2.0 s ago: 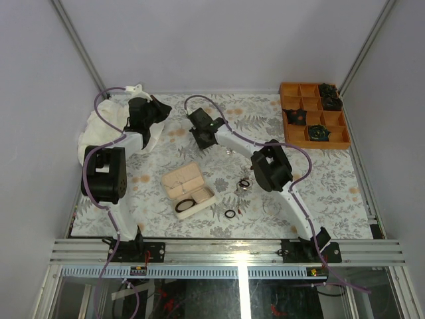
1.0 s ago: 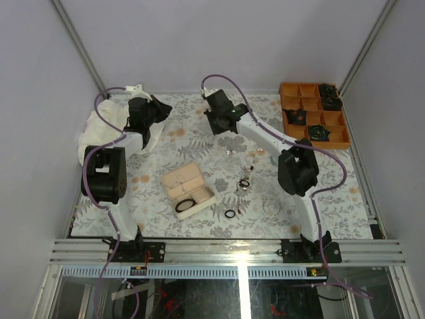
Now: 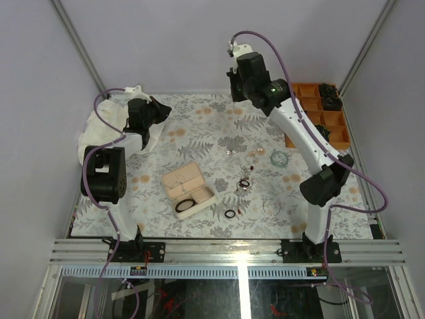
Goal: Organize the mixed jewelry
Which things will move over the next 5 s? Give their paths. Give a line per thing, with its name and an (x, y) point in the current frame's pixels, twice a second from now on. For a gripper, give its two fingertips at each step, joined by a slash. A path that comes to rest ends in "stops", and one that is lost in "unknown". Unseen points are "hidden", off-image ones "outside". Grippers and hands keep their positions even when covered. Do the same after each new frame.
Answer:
small black ring: (244, 183) (244, 183) (244, 183) (244, 183) (244, 183) (244, 183) (244, 183) (251, 185) (264, 182) (267, 178) (263, 173)
small silver ring: (244, 188) (244, 188) (244, 188) (244, 188) (244, 188) (244, 188) (244, 188) (248, 188) (254, 185) stops
robot's left gripper: (166, 106)/(166, 106) (166, 105)/(166, 105) (166, 105)/(166, 105) (167, 106)/(167, 106) (169, 106)/(169, 106) (170, 106)/(170, 106) (171, 106)/(171, 106) (172, 106)/(172, 106) stops
robot's right gripper: (234, 91)/(234, 91) (251, 79)/(251, 79) (263, 73)/(263, 73) (248, 113)/(248, 113) (244, 156)/(254, 154) (237, 177)/(246, 175) (237, 185)/(244, 184) (248, 184)/(249, 184) (260, 181)/(260, 180) (264, 176)/(265, 176) (260, 171)/(260, 171)

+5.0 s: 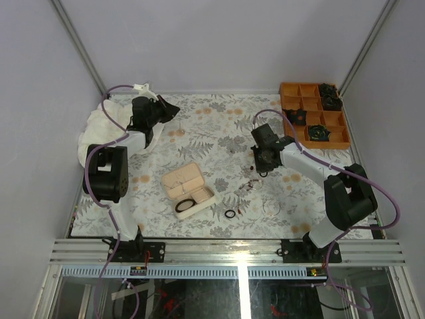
small black ring: (263, 173) (261, 173) (258, 172) (254, 174) (250, 177) (248, 180) (243, 182) (239, 184) (228, 190) (216, 199) (209, 203)
beige jewelry box: (189, 190) (189, 190) (189, 190) (189, 190) (189, 190) (189, 190) (190, 192) (191, 194) (193, 197) stops
robot's left gripper: (176, 106)/(176, 106) (177, 104)/(177, 104) (174, 110)/(176, 109) (166, 118)/(173, 115) (179, 147)/(182, 145) (191, 176)/(192, 175) (197, 195)/(197, 195) (198, 206)/(198, 206) (198, 212)/(198, 212) stops
robot's right gripper: (260, 171)/(260, 171) (259, 168)/(260, 168) (257, 169)/(257, 169) (250, 172)/(251, 172) (246, 176)/(246, 175) (244, 178)/(244, 178) (242, 180)/(242, 180) (238, 181)/(238, 181) (223, 184)/(224, 184) (212, 200)/(212, 200) (206, 204)/(207, 204)

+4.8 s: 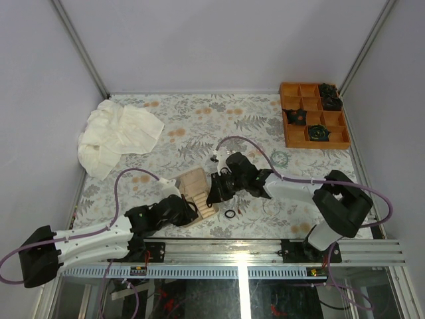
robot's left gripper: (198, 214)/(198, 214) (197, 214)/(197, 214) (197, 213)/(197, 213) (195, 211)/(195, 211) (190, 208)/(190, 208) (187, 208)/(187, 208) stops
robot's right gripper: (207, 202)/(207, 201) (206, 205)/(207, 205) (207, 201)/(208, 201) (209, 200)/(213, 198) (202, 207)/(211, 200) (201, 207)/(211, 199) (201, 207)/(209, 200) (200, 207)/(208, 200) (197, 208)/(206, 200) (198, 208)/(205, 201) (201, 206)/(204, 203)

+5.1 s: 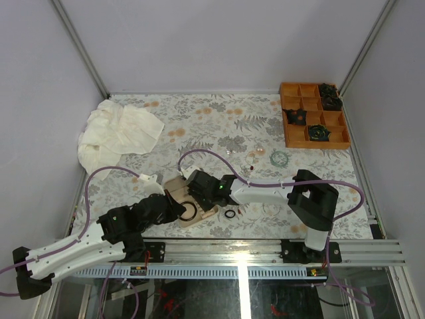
robot's right gripper: (201, 206)/(204, 204) (203, 204)/(203, 204) (205, 198)/(205, 198) (211, 196)/(211, 196) (211, 198)/(211, 198) (210, 199)/(212, 198) (210, 200)/(213, 197) (210, 200)/(215, 197) (211, 200)/(214, 198) (209, 200)/(215, 197) (208, 199)/(216, 193)

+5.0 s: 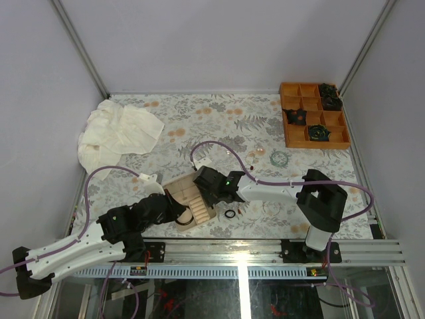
robot's left gripper: (185, 208)/(185, 208) (186, 208)/(186, 208) (186, 209)/(186, 209) (187, 209)/(187, 209) (188, 210)/(188, 210) (189, 209)/(189, 209) (189, 209)/(189, 209) (189, 209)/(189, 209) (189, 209)/(189, 209) (179, 197)/(179, 197) (168, 190)/(168, 189)
robot's right gripper: (208, 199)/(216, 193) (207, 200)/(214, 195) (203, 204)/(205, 203) (204, 206)/(205, 205) (203, 205)/(208, 202) (204, 204)/(204, 204) (202, 204)/(202, 204) (202, 205)/(202, 205) (201, 206)/(203, 204) (197, 202)/(202, 198) (187, 199)/(194, 194)

